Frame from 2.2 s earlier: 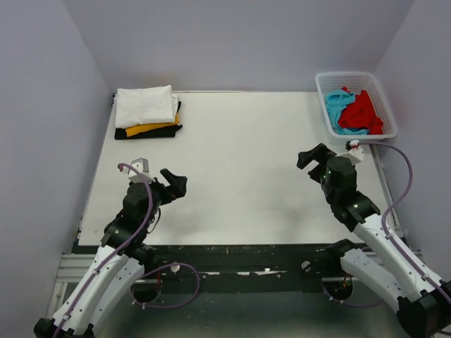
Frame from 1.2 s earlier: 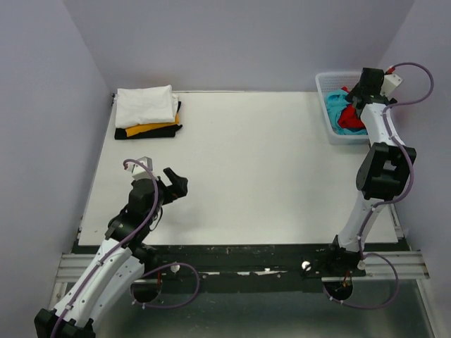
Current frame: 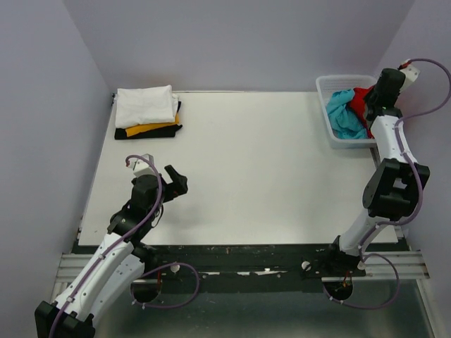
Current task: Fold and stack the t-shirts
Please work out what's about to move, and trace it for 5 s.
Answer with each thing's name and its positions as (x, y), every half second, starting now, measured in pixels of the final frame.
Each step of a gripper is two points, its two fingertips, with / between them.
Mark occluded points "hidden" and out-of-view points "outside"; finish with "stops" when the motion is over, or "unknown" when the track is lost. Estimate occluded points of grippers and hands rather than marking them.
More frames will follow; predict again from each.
red t-shirt: (366, 110) (379, 85) (297, 63) (221, 143) (244, 179) (245, 179) (246, 181) (240, 186) (237, 186) (238, 178) (240, 149)
robot's left gripper: (163, 185)/(185, 177) (163, 185)/(185, 178) (164, 185)/(185, 177) (162, 191)/(182, 181) (175, 208)/(194, 198) (189, 199)/(208, 189) (216, 192)/(216, 192) (204, 204)/(204, 204) (203, 205)/(203, 205) (194, 191)/(194, 191) (151, 148)/(152, 148)
robot's right gripper: (375, 95)/(375, 95) (398, 46)/(398, 46) (296, 29)/(296, 29) (249, 134)/(251, 134) (280, 151)/(303, 158) (255, 150)/(275, 146) (249, 154)/(269, 149) (207, 168)/(220, 155) (199, 176)/(201, 174) (227, 134)/(228, 134) (310, 92)/(311, 92)

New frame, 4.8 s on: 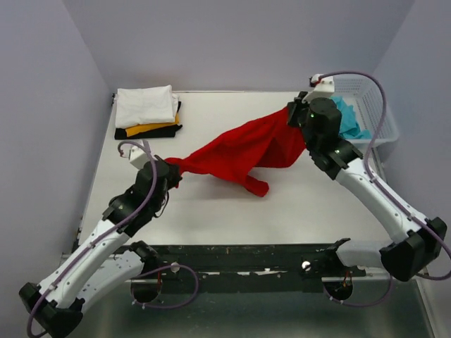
red t-shirt: (247, 150) (229, 146) (234, 164) (232, 184) (231, 187) (231, 187) (231, 185) (230, 179) (230, 177) (224, 171) (229, 138)
robot's left gripper: (176, 166)/(176, 166) (107, 142)/(107, 142) (144, 125)/(144, 125) (162, 144)/(186, 134) (195, 222)/(219, 223) (201, 243)/(220, 247) (207, 242)/(207, 242) (199, 204)/(199, 204) (195, 198)/(196, 198) (181, 177)/(181, 177) (127, 122)/(127, 122)
robot's right gripper: (289, 103)/(289, 103) (346, 87)/(346, 87) (314, 121)/(316, 121) (289, 149)/(313, 156) (291, 157)/(314, 167) (290, 161)/(313, 170) (290, 167)/(312, 178) (302, 196)/(320, 207) (299, 197)/(309, 202) (304, 167)/(305, 167) (355, 87)/(356, 88)

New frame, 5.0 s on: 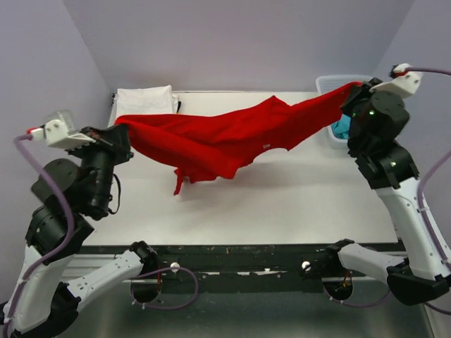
red t-shirt: (229, 137) (256, 158) (247, 178) (241, 186) (241, 186) (241, 186) (241, 186) (241, 186) (241, 183) (242, 180) (244, 177)
robot's left gripper: (125, 122)/(125, 122) (50, 144)/(50, 144) (149, 142)/(149, 142) (151, 162)/(174, 150) (217, 188)/(239, 193) (230, 213)/(242, 219) (232, 214)/(236, 216) (230, 202)/(230, 202) (203, 132)/(203, 132) (185, 92)/(188, 92) (177, 82)/(198, 77)
robot's right gripper: (357, 86)/(358, 87) outside (322, 88)/(323, 88) (283, 109)/(307, 112) (264, 185)/(285, 191) (266, 182)/(286, 191) (267, 181)/(287, 189) (269, 179)/(290, 188) (274, 180)/(296, 188) (280, 184)/(303, 191) (282, 185)/(304, 192)

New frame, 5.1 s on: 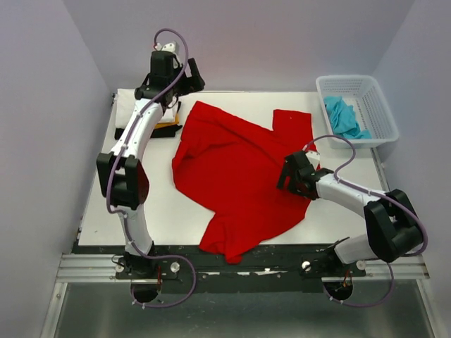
red t-shirt: (244, 177) (244, 177) (245, 176) (252, 174) (252, 174) (252, 174) (249, 176) (249, 176) (249, 176) (254, 173) (254, 172)
robot's left gripper: (181, 89)/(203, 84) (196, 174)/(217, 170) (204, 184)/(224, 178) (197, 216)/(219, 210) (180, 191)/(202, 181) (191, 196)/(213, 188) (174, 224)/(197, 215) (185, 191)/(206, 181) (191, 185)/(211, 174) (193, 181)/(212, 170) (193, 175)/(212, 165)
robot's right gripper: (282, 186)/(305, 193) (274, 177)/(295, 184) (268, 177)/(289, 184) (287, 163)/(308, 172) (286, 157)/(308, 165) (265, 184)/(287, 190) (273, 183)/(295, 190) (269, 182)/(291, 189) (284, 191)/(303, 202) (295, 191)/(316, 202) (282, 150)/(301, 159)

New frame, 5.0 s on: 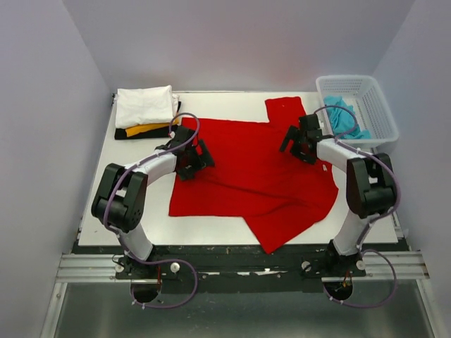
red t-shirt: (254, 173) (252, 160) (252, 159) (252, 158) (252, 158) (252, 158) (252, 158) (252, 158) (252, 158) (252, 159) (252, 170)
robot's left gripper: (194, 176)/(213, 165) (189, 165)/(207, 154) (187, 166)/(207, 156) (164, 207)/(180, 191) (168, 196)/(177, 186) (175, 188)/(175, 188) (175, 189)/(175, 189) (174, 188)/(175, 187) (174, 188)/(174, 188) (174, 191)/(174, 191) (168, 213)/(168, 213)
robot's right gripper: (282, 150)/(302, 159) (278, 128)/(297, 137) (279, 134)/(301, 138) (282, 155)/(304, 159) (283, 152)/(306, 157) (287, 152)/(309, 157) (260, 217)/(281, 213) (266, 239)/(282, 235) (275, 233)/(275, 233) (284, 233)/(284, 233) (279, 258)/(280, 258)

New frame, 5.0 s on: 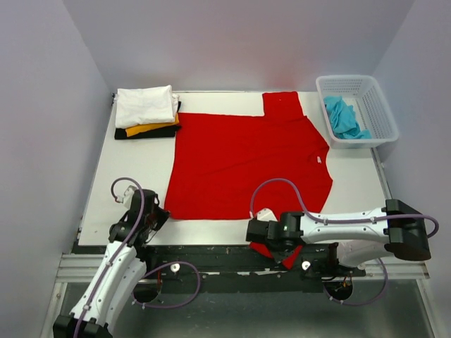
red t-shirt: (252, 171) (252, 168) (252, 158) (251, 150) (251, 148) (251, 147) (251, 147) (256, 164) (257, 192) (260, 196) (262, 197)
robot's left gripper: (168, 213)/(168, 213) (173, 206)/(173, 206) (174, 177)/(175, 177) (171, 157)/(171, 157) (168, 158)/(173, 151) (174, 156)/(191, 141) (199, 173)/(217, 162) (200, 194)/(217, 183) (200, 225)/(217, 214) (203, 229)/(222, 219) (207, 230)/(226, 221)
robot's right gripper: (280, 259)/(280, 259) (283, 219)/(283, 219) (290, 160)/(291, 160) (296, 137)/(296, 137) (286, 121)/(290, 120) (275, 129)/(298, 129) (265, 163)/(286, 167) (272, 182)/(293, 188) (272, 209)/(293, 217) (287, 206)/(306, 222) (299, 199)/(316, 217)

